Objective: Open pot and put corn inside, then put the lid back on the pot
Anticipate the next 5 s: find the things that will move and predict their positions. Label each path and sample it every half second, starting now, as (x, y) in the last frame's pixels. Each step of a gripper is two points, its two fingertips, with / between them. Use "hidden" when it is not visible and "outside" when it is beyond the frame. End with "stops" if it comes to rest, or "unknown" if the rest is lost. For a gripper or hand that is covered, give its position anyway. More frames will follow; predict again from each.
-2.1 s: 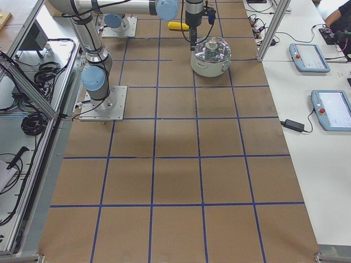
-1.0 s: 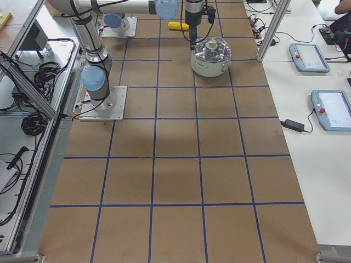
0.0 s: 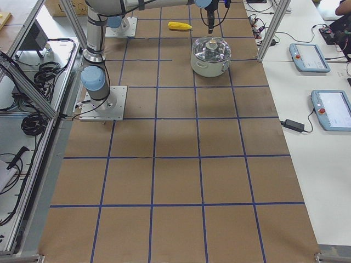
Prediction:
glass pot lid: (212, 49) (212, 49) (212, 49) (212, 49) (212, 49) (211, 46) (209, 38) (206, 35) (202, 38) (198, 40) (196, 42)
right gripper: (211, 33)/(210, 28) (212, 39)/(211, 34) (213, 44)/(212, 39) (213, 47)/(213, 42) (213, 47)/(213, 43) (213, 44)/(212, 41) (212, 36)/(211, 33) (210, 32)/(209, 29) (206, 35)/(205, 32) (202, 38)/(202, 35) (200, 40)/(200, 37)

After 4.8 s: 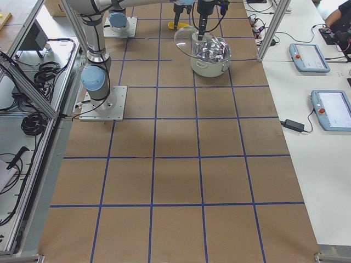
glass pot lid: (196, 42) (196, 43) (196, 43) (196, 44) (198, 48) (199, 51) (199, 51) (199, 50) (202, 47) (208, 43) (210, 42)
yellow corn cob: (180, 26) (186, 22) (193, 19) (199, 15) (214, 22) (216, 33) (214, 42) (210, 51) (209, 55) stops
left gripper: (175, 29)/(175, 25) (182, 25)/(182, 21) (189, 21)/(189, 18) (196, 18)/(196, 14) (210, 24)/(210, 21) (212, 35)/(212, 32) (212, 38)/(212, 34) (212, 39)/(212, 34) outside outside outside
right gripper: (200, 40)/(200, 37) (200, 40)/(200, 37) (201, 41)/(200, 37) (201, 41)/(200, 38) (202, 45)/(202, 42) (203, 48)/(203, 45) (203, 48)/(203, 45) (203, 47)/(202, 44) (206, 44)/(205, 41) (211, 40)/(211, 37) (214, 40)/(213, 37)

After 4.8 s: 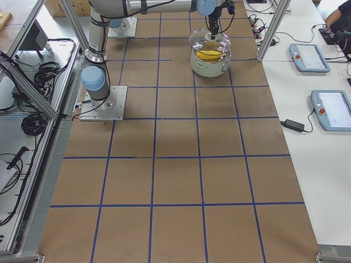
glass pot lid: (210, 41) (211, 43) (212, 46) stops
right gripper: (213, 39)/(213, 36) (214, 41)/(214, 38) (215, 44)/(215, 41) stops

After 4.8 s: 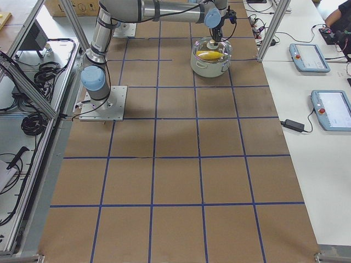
right gripper: (216, 45)/(216, 42) (216, 46)/(216, 42) (217, 46)/(216, 43) (217, 46)/(216, 43) (217, 46)/(216, 43) (215, 46)/(215, 43) (215, 46)/(214, 42) (216, 45)/(215, 41) (216, 45)/(216, 40) (211, 44)/(210, 39) (205, 43)/(204, 38)

